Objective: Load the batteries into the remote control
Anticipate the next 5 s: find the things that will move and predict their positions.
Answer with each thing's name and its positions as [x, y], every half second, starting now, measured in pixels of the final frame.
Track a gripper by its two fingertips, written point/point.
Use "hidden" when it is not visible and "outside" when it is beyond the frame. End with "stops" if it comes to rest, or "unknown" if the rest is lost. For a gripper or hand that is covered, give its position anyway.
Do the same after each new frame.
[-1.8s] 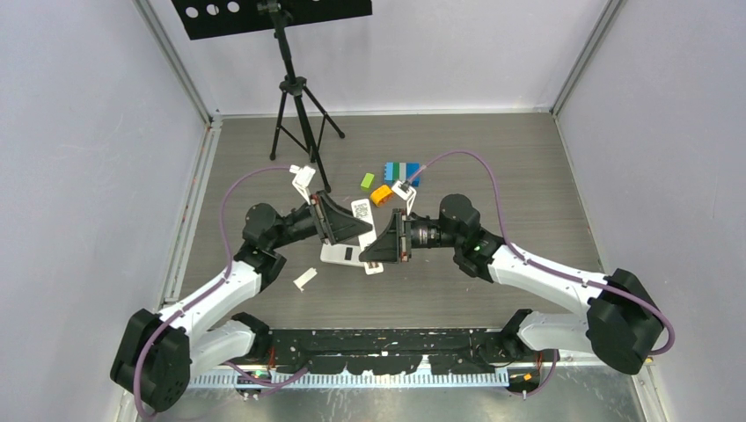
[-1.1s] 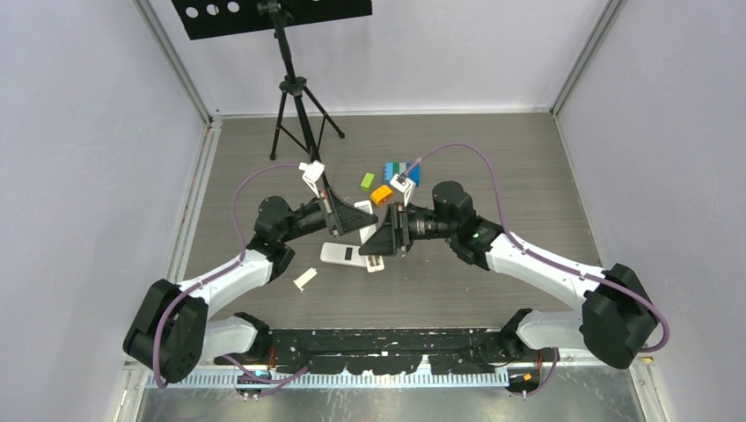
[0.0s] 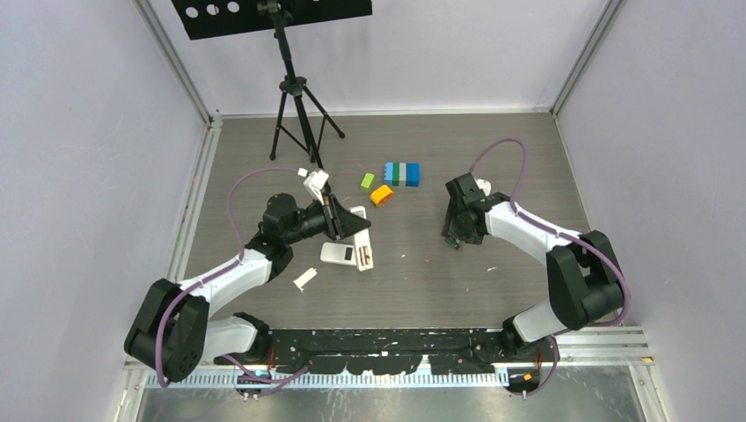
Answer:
white remote with open battery compartment: [361, 239] [362, 241] [362, 241] [361, 244] [361, 243] [359, 242] [338, 227] [317, 231] [319, 237] stops
small dark battery: [452, 244] [452, 244] [456, 245] [452, 247] [440, 254] [431, 261] [417, 269] [416, 266] [426, 263] [423, 264] [417, 266]
robot's left gripper: [366, 220]/[369, 221] [367, 224]/[370, 225] [367, 224]/[370, 225] [366, 226]/[369, 227] [366, 226]/[369, 227] [364, 225]/[367, 226] [346, 211]/[350, 212] [308, 212]/[314, 211] [317, 217]/[323, 217] stops
robot's right gripper: [449, 235]/[467, 240] [446, 240]/[466, 245] [446, 238]/[464, 244] [443, 240]/[453, 242] [432, 246]/[441, 248] [428, 257]/[435, 256] [419, 262]/[419, 262] [412, 261]/[415, 258] [400, 249]/[414, 243] [422, 242]/[429, 250] [405, 241]/[411, 258]

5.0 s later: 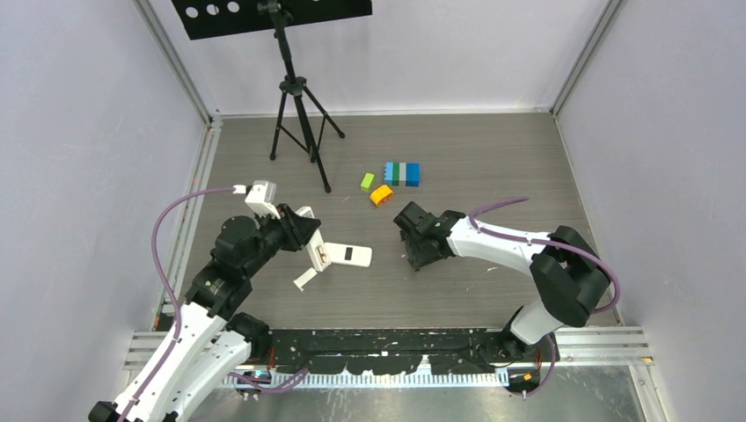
white remote with open battery compartment: [314, 239] [314, 241] [315, 242] [315, 242] [314, 242] [314, 241] [315, 241] [316, 243] [318, 244] [328, 240] [345, 232]
small dark battery: [417, 266] hidden [429, 261] [429, 261] [425, 263] [419, 266] [413, 271] [419, 272] [424, 272] [416, 266] [400, 253]
robot's left gripper: [312, 219]/[318, 219] [312, 220]/[317, 221] [313, 222]/[318, 223] [313, 223]/[318, 223] [312, 222]/[317, 222] [311, 221]/[316, 221] [311, 222]/[317, 222] [313, 223]/[318, 223] [315, 225]/[321, 225] [320, 228]/[325, 228] [340, 227]/[344, 227]
robot's right gripper: [406, 240]/[412, 257] [407, 247]/[412, 264] [419, 251]/[424, 267] [438, 250]/[442, 266] [432, 250]/[433, 260] [424, 243]/[429, 254] [421, 260]/[443, 264] [412, 263]/[426, 258] [413, 267]/[432, 259] [421, 270]/[427, 268] [420, 259]/[421, 259]

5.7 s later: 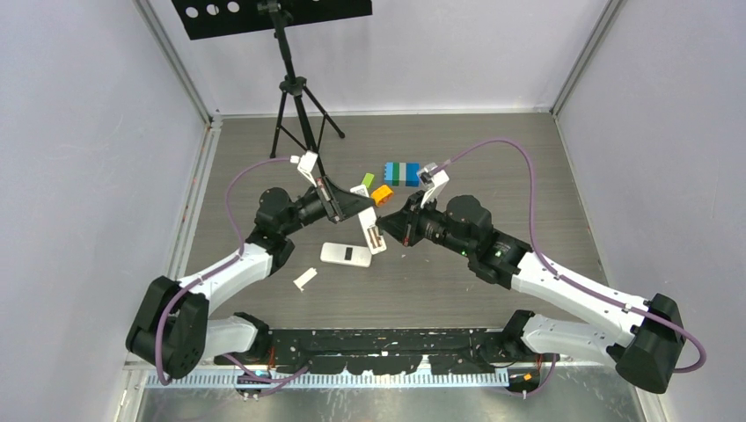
white remote with open battery compartment: [368, 219] [369, 217] [368, 215] [367, 213] [365, 199] [364, 191] [365, 186] [363, 188] [361, 195] [358, 202] [357, 213]
small dark battery: [378, 234] [377, 234] hidden [375, 233] [374, 218] hidden hidden hidden hidden [365, 222] [364, 229]
robot's left gripper: [371, 199]/[373, 199] [373, 197]/[374, 196] [372, 195]/[373, 194] [370, 193]/[371, 192] [366, 179]/[367, 179] [365, 167]/[366, 166] [366, 163]/[366, 163] [364, 161]/[363, 159] [357, 162]/[357, 161] [359, 170]/[360, 169] [355, 206]/[358, 206]
robot's right gripper: [379, 220]/[379, 220] [373, 224]/[374, 224] [368, 227]/[374, 223] [371, 217]/[379, 213] [377, 206]/[396, 211] [360, 205]/[373, 216] [360, 193]/[365, 204] [359, 194]/[360, 197] [363, 185]/[364, 196] [367, 194]/[372, 201] [439, 198]/[456, 209]

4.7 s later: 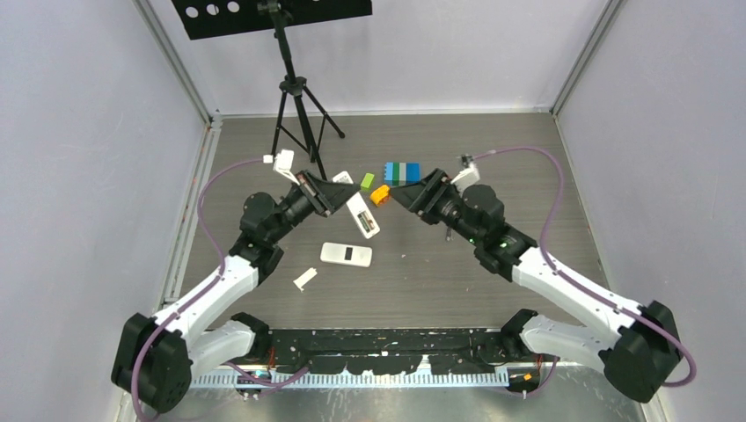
white remote with open battery compartment: [357, 205] [357, 220] [358, 234] [359, 236] [361, 238] [366, 235] [372, 233] [379, 235] [383, 236] stops
small dark battery: [365, 222] [364, 236] [362, 251] [364, 253] [365, 255] [369, 252] [375, 250] [381, 251] [385, 252] stops
small dark battery: [449, 233] [449, 233] [451, 233] [446, 226] [440, 217] [404, 210] [399, 218] [402, 225] stops
robot's left gripper: [355, 184]/[357, 184] [357, 209]/[360, 210] [360, 214]/[363, 215] [361, 215]/[363, 216] [363, 219]/[366, 219] [369, 217]/[371, 216] [375, 217]/[377, 216] [383, 218]/[386, 216] [388, 218]/[391, 217] stops
robot's right gripper: [391, 190]/[403, 198] [445, 223]/[460, 231] [451, 230]/[458, 232] [456, 236]/[462, 237] [441, 223]/[442, 223] [404, 212]/[404, 212] [401, 227]/[401, 227] [405, 235]/[406, 235] stops

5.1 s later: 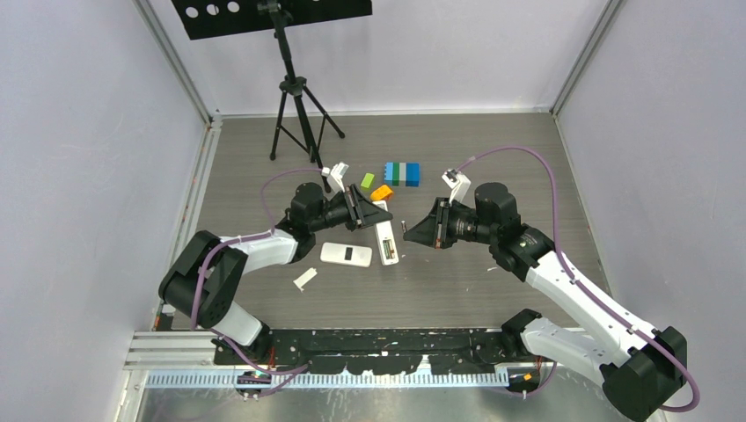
white remote with open battery compartment: [385, 233] [385, 233] [386, 232] [387, 232] [387, 233] [387, 231] [388, 229] [375, 197] [369, 185] stops
small dark battery: [387, 248] [387, 248] [388, 248] [389, 247] [390, 247] [392, 245] [394, 243] [383, 207] [377, 195] [375, 195] [370, 198]
small dark battery: [403, 227] [405, 226] [409, 227] [396, 243] [395, 246] hidden hidden [382, 195] [380, 193] [378, 192] [374, 196]
robot's left gripper: [389, 216]/[391, 215] [389, 217]/[391, 215] [389, 216]/[392, 215] [390, 216]/[392, 214] [391, 218]/[393, 215] [391, 216]/[393, 214] [391, 216]/[393, 213] [386, 189]/[386, 184] [365, 169]/[364, 164] stops
robot's right gripper: [406, 236]/[406, 236] [406, 235]/[407, 235] [411, 236]/[412, 236] [399, 245]/[400, 245] [397, 251]/[399, 251] [396, 253]/[401, 252] [390, 244]/[408, 241] [401, 204]/[420, 206] [387, 194]/[399, 202] [381, 192]/[389, 200] [378, 193]/[380, 196]

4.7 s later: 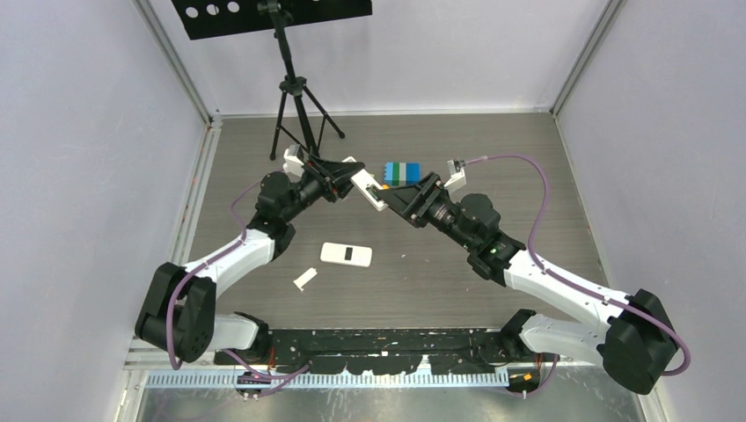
white remote with open battery compartment: [366, 184] [361, 188] [356, 192] [351, 204] [352, 207] [350, 205] [297, 215] [259, 222] [252, 226] [258, 224] [275, 219]
small dark battery: [374, 195] [368, 201] [362, 207] [354, 221] [354, 225] [352, 224] [308, 227] hidden hidden hidden [283, 231]
small dark battery: [378, 192] [372, 199] [366, 206] [359, 220] [359, 224] [356, 223] [311, 226] hidden hidden hidden [287, 230]
robot's left gripper: [364, 169]/[363, 164] [362, 169]/[361, 164] [358, 172]/[359, 169] [354, 183]/[356, 183] [357, 187]/[359, 187] [356, 187]/[358, 186] [302, 198]/[306, 195] [243, 204]/[249, 200] [235, 207]/[241, 203] [243, 205]/[249, 201] [267, 204]/[272, 200]
robot's right gripper: [379, 192]/[386, 200] [377, 193]/[379, 197] [385, 200]/[392, 204] [371, 217]/[379, 217] [360, 222]/[366, 221] [359, 222]/[365, 221] [356, 234]/[373, 231] [298, 273]/[312, 264] [290, 284]/[300, 272] [313, 281]/[314, 280] [356, 282]/[358, 281]

